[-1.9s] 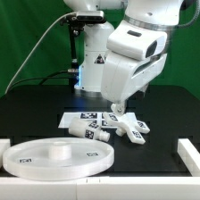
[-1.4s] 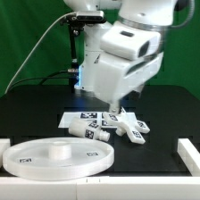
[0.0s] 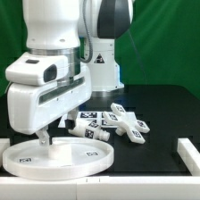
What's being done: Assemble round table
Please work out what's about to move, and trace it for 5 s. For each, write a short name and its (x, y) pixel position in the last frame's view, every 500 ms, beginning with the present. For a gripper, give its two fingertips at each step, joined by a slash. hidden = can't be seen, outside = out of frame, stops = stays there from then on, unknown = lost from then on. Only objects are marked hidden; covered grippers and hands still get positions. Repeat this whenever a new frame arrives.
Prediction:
white round tabletop: (58, 158) (58, 158) (56, 159) (66, 158) (86, 157) (105, 157) (124, 156) (135, 156) (134, 156) stops
gripper: (47, 145)/(66, 131) (44, 162)/(64, 145) (48, 159)/(60, 149) (57, 157)/(70, 147) (80, 156)/(93, 148) (95, 159)/(108, 150) (109, 158)/(122, 151) (132, 160)/(144, 153) (132, 160)/(143, 154) (136, 162)/(146, 157) (137, 163)/(148, 157)

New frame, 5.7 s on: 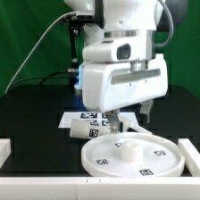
gripper: (119, 133)/(140, 125) (93, 129)/(119, 123) (83, 127)/(111, 121) (57, 119)/(90, 115) (54, 119)/(88, 117) (51, 119)/(81, 119) (61, 119)/(77, 123) (64, 117)/(76, 123) (59, 115)/(66, 121) (65, 117)/(71, 126) (68, 121)/(74, 131)

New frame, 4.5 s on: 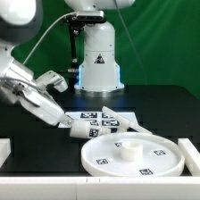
white cylindrical table leg: (89, 130) (89, 129) (89, 129) (88, 127) (81, 117) (77, 116) (91, 107) (122, 105) (131, 107) (135, 111) (138, 114)
gripper: (65, 117)/(71, 126) (68, 121)/(74, 131) (77, 127)/(85, 138) (78, 129)/(83, 135) (66, 116)/(72, 121) (63, 116)/(71, 120) (86, 100)/(99, 102) (111, 99)/(130, 100) (121, 101)/(141, 101) (124, 104)/(146, 105) (129, 108)/(151, 109)

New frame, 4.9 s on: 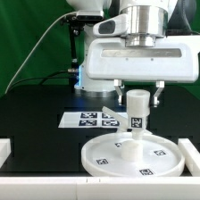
white cylindrical table leg: (138, 113) (136, 118) (135, 122) (133, 125) (132, 128) (131, 129) (131, 129) (131, 129) (131, 129) (131, 131) (131, 132)
gripper: (128, 106)/(150, 107) (127, 112)/(149, 114) (124, 113)/(146, 114) (123, 114)/(144, 115) (121, 120)/(142, 122) (121, 122)/(142, 124) (114, 118)/(148, 121) (109, 116)/(142, 120) (115, 119)/(145, 123) (120, 119)/(139, 124) (127, 122)/(139, 128)

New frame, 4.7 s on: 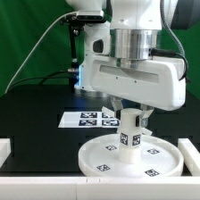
white cylindrical table leg: (131, 132) (132, 132) (133, 133) stops
gripper: (122, 121)/(139, 126) (129, 122)/(134, 128) (134, 122)/(130, 129) (124, 122)/(140, 127) (117, 123)/(144, 126) (116, 125)/(151, 124) (121, 126)/(153, 121) (123, 125)/(144, 122) (121, 124)/(143, 125) (122, 122)/(136, 127) (131, 121)/(135, 128)

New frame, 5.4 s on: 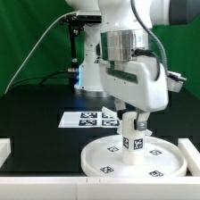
gripper: (123, 121)/(139, 129) (118, 124)/(149, 128) (118, 129)/(152, 125) (118, 131)/(147, 125) (122, 129)/(142, 127) (121, 128)/(143, 130) (126, 126)/(140, 131) (130, 125)/(136, 131) (119, 125)/(145, 131) (115, 127)/(148, 129) (116, 128)/(150, 124)

